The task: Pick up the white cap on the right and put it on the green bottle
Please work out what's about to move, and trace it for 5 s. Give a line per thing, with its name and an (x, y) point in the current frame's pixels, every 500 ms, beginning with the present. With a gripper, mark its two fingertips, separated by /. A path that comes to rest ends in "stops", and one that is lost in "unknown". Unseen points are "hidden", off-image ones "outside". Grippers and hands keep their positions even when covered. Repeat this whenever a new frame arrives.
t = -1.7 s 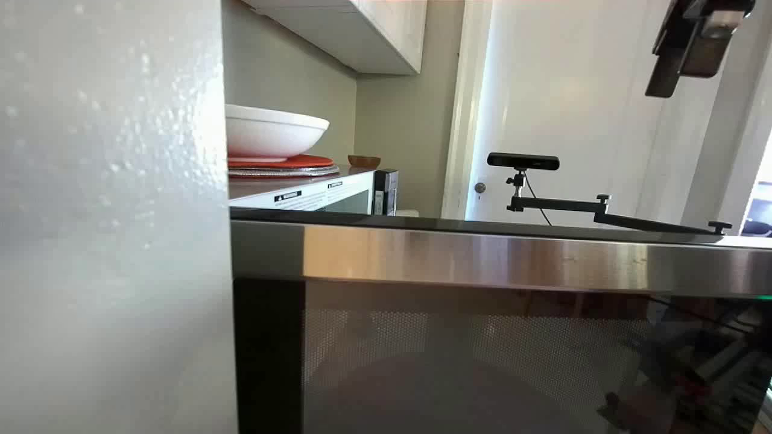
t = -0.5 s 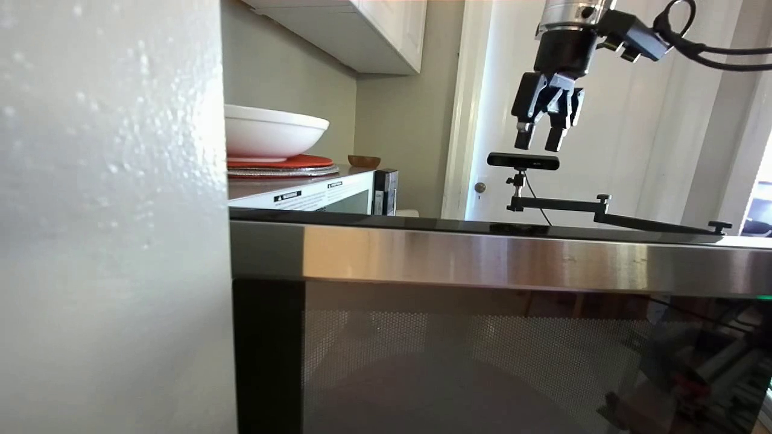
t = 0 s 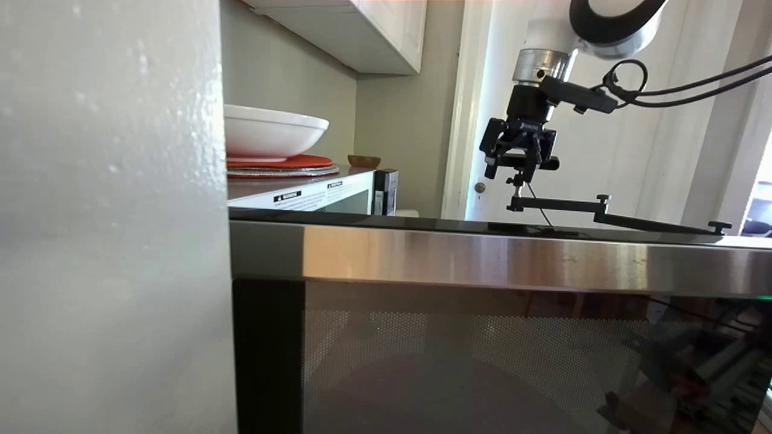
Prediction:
gripper: (523, 180)/(490, 178) (510, 207)/(477, 204) (505, 209)/(473, 206) (502, 218)/(470, 215) (482, 238)/(450, 233) (474, 250)/(442, 246) (470, 259)/(439, 254) (470, 265)/(439, 261) (470, 270)/(439, 267) (466, 272)/(435, 269) (460, 276)/(437, 274)

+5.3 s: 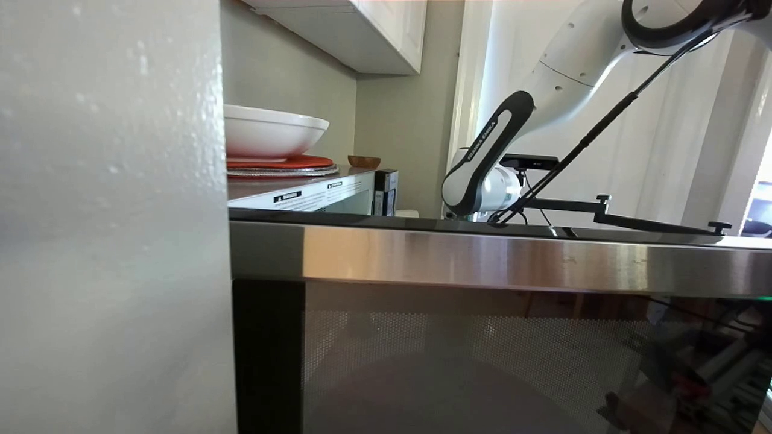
white cap: hidden hidden hidden (444, 217) (448, 210) (457, 202) (468, 201) (468, 203) hidden hidden hidden
gripper: (456, 278)/(441, 277) (455, 279)/(444, 278) (444, 266)/(433, 266) (446, 241)/(434, 241) (444, 213)/(431, 212) (466, 203)/(455, 202) (471, 203)/(460, 201) (471, 208)/(460, 207) (478, 225)/(466, 225) (480, 238)/(469, 239) (475, 248)/(465, 250)

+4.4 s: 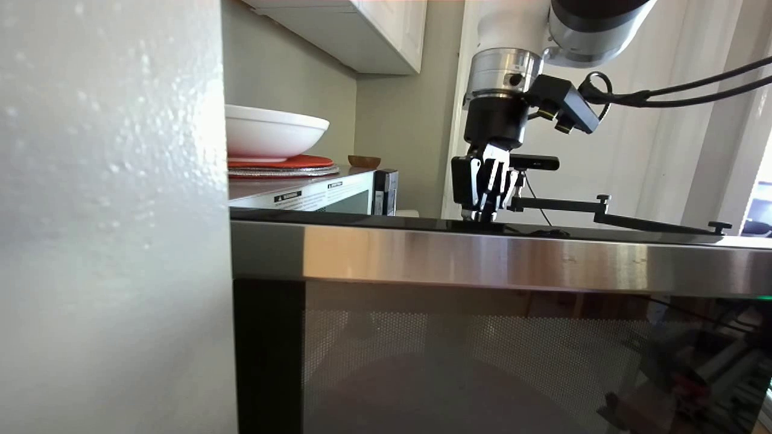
gripper: (480, 236)/(469, 237) (476, 246)/(466, 248) (472, 251)/(462, 253) (465, 252)/(456, 254) (459, 254)/(451, 257) (457, 254)/(449, 257) (464, 254)/(457, 258) stops

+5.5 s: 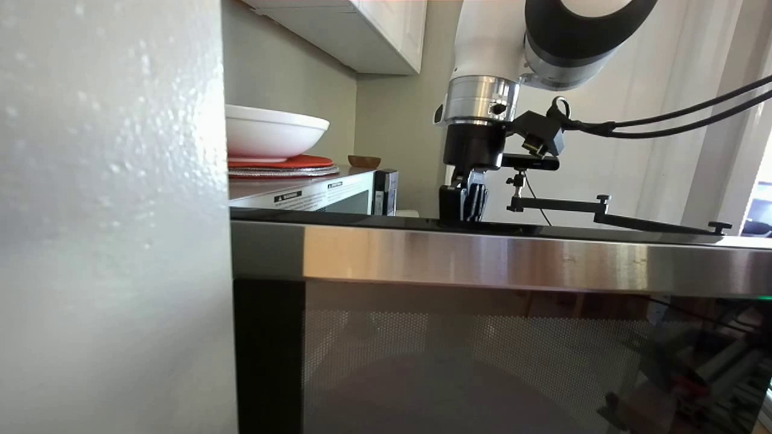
gripper: (460, 255)/(453, 260) (457, 250)/(447, 254) (459, 256)/(446, 261) (461, 257)/(445, 260) (472, 256)/(454, 259) (474, 257)/(454, 260) (466, 256)/(446, 258) (462, 259)/(440, 259) (460, 260)/(438, 260) stops

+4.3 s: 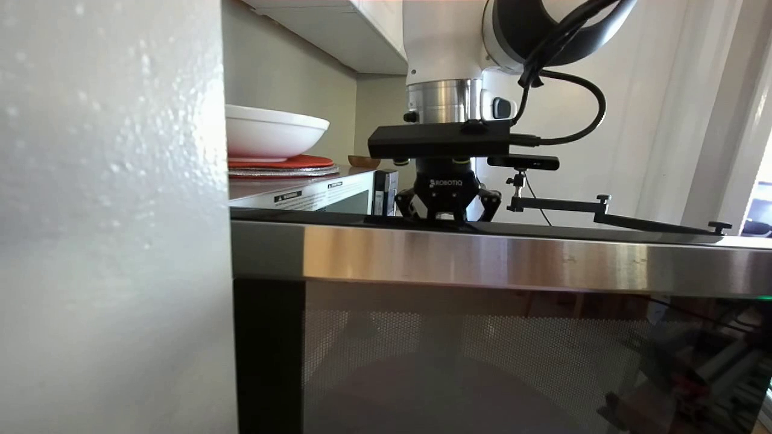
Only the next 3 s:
gripper: (459, 261)/(437, 259) (459, 264)/(437, 262) (470, 257)/(421, 252) (484, 190)/(413, 182) (502, 125)/(445, 103) (529, 98)/(484, 62) (530, 99)/(487, 62)

